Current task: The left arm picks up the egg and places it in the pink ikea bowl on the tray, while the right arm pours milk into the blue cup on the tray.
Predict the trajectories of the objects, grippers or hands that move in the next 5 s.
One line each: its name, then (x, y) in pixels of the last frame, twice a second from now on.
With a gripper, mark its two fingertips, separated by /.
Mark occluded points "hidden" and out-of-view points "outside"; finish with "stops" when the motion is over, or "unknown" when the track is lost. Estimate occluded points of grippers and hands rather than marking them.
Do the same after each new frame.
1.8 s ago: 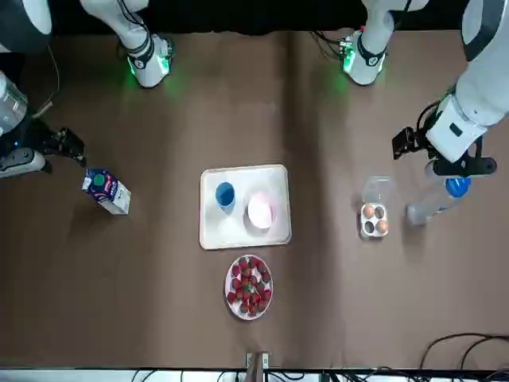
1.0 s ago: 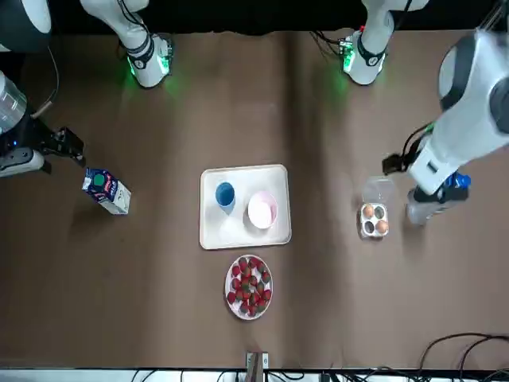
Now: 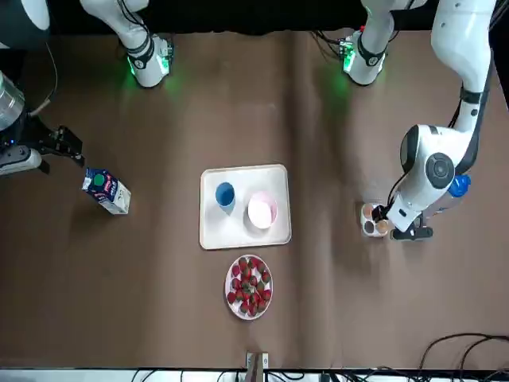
brown egg: (382, 227) (382, 227) (382, 227) (382, 227) (382, 227) (386, 226) (389, 225) (390, 219) (353, 200) (295, 190) (264, 206)
left gripper: (84, 165)/(48, 172) (82, 168)/(47, 175) (70, 176)/(38, 191) (58, 181)/(32, 205) (54, 173)/(40, 205) (65, 174)/(56, 206) (76, 175)/(71, 207) (86, 176)/(85, 208) (92, 179)/(92, 209) (96, 181)/(97, 210) (99, 182)/(101, 211)
right gripper: (375, 219)/(394, 224) (372, 222)/(391, 230) (373, 224)/(389, 231) (375, 224)/(388, 230) (377, 224)/(389, 230) (380, 223)/(392, 229) (383, 222)/(395, 228) (384, 217)/(396, 222) (346, 199)/(359, 203) (288, 188)/(301, 193) (258, 202)/(270, 209)

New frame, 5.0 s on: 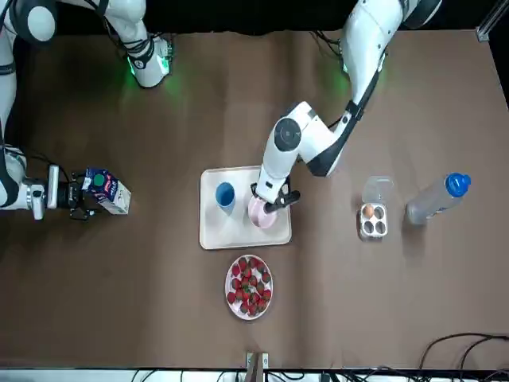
brown egg: (264, 206) (261, 216) (261, 219) stops
blue and white milk carton: (107, 191) (107, 191) (107, 192) (107, 192) (107, 193) (109, 198) (108, 199) (110, 201) (128, 199) (145, 198) (162, 195)
left gripper: (99, 182)/(101, 211) (102, 183)/(103, 212) (105, 187)/(105, 212) (107, 190)/(108, 211) (107, 192)/(109, 210) (110, 193)/(110, 213) (109, 193)/(110, 213) (110, 193)/(111, 215) (127, 190)/(127, 212) (145, 187)/(144, 209) (161, 185)/(159, 206)
right gripper: (258, 202)/(270, 209) (255, 211)/(267, 219) (253, 215)/(268, 223) (297, 200)/(314, 207) (349, 164)/(372, 172) (385, 139)/(413, 146) (407, 130)/(439, 131) (415, 141)/(449, 137) (417, 142)/(451, 138) stops

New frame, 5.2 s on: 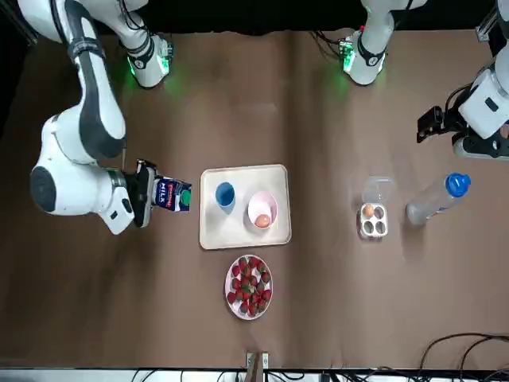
blue and white milk carton: (168, 194) (184, 193) (195, 192) (196, 192) (197, 193) (184, 195) (145, 200) (105, 204) (95, 205) (98, 205) (101, 205)
left gripper: (167, 184)/(164, 205) (184, 183)/(180, 203) (194, 182)/(191, 202) (195, 183)/(192, 202) (196, 183)/(193, 203) (184, 185)/(180, 205) (144, 190)/(142, 211) (104, 194)/(104, 218) (93, 196)/(92, 217) (97, 197)/(95, 218) (100, 197)/(98, 217)

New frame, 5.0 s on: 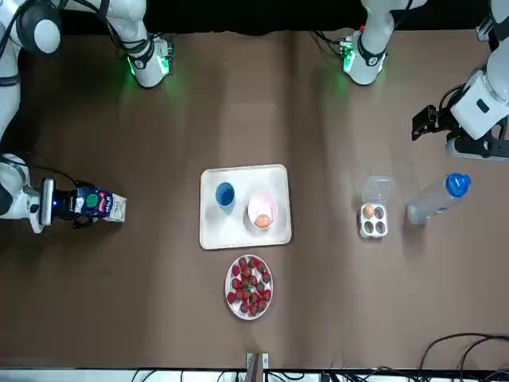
left gripper: (100, 197)/(98, 217) (102, 196)/(100, 217) (103, 196)/(101, 217) (103, 196)/(101, 218) (105, 193)/(102, 222) (104, 192)/(100, 224) (96, 192)/(91, 223) (91, 194)/(86, 226) (84, 199)/(80, 231) (80, 207)/(75, 238) (80, 211)/(69, 238)

